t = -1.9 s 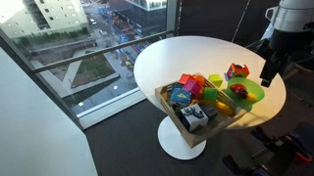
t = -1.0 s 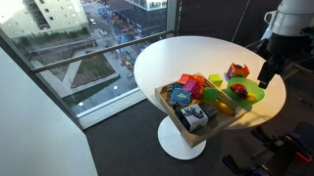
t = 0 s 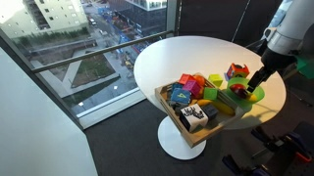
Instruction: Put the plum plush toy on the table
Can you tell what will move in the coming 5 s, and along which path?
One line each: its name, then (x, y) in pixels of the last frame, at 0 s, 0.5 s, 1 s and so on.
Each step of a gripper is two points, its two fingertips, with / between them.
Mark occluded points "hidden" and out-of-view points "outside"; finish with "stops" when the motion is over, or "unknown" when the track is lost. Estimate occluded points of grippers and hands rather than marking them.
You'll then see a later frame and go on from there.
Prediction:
gripper: (263, 81)/(250, 91) (254, 85)/(245, 95) (253, 86)/(245, 96) (251, 86)/(243, 96) (244, 84)/(236, 95) (241, 87)/(233, 97) (240, 88)/(231, 98) (243, 90)/(234, 99) (245, 90)/(236, 99) stops

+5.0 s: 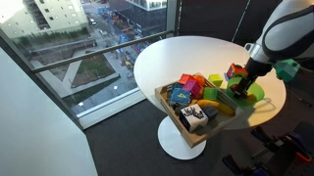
dark purple plum plush toy: (242, 93) (242, 93) (243, 93) (243, 92) (244, 90) (246, 85) (251, 81) (259, 77) (267, 75) (268, 79) (269, 83)
gripper: (244, 90)/(236, 98) (246, 90)/(238, 97) (245, 91)/(239, 96) (245, 91)/(239, 96) (245, 88)/(240, 92) (248, 83)/(243, 87) (252, 77)/(246, 81) (263, 74)/(256, 78) (273, 74)/(265, 77) (275, 78)/(267, 81) (276, 83)/(267, 86)

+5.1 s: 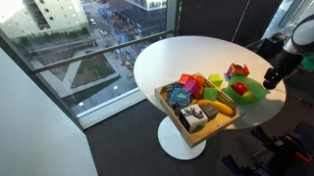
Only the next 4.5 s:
dark purple plum plush toy: (269, 84) (267, 83) (264, 82) (262, 82) (261, 83) (260, 84) (260, 84) (261, 83) (259, 84) (256, 85)
gripper: (276, 83)/(266, 86) (273, 82)/(264, 85) (268, 83)/(259, 85) (266, 84)/(257, 86) (265, 84)/(256, 87) (269, 83)/(255, 87) (269, 81)/(255, 85) (273, 74)/(258, 78) (272, 71)/(257, 75) (275, 71)/(262, 77)

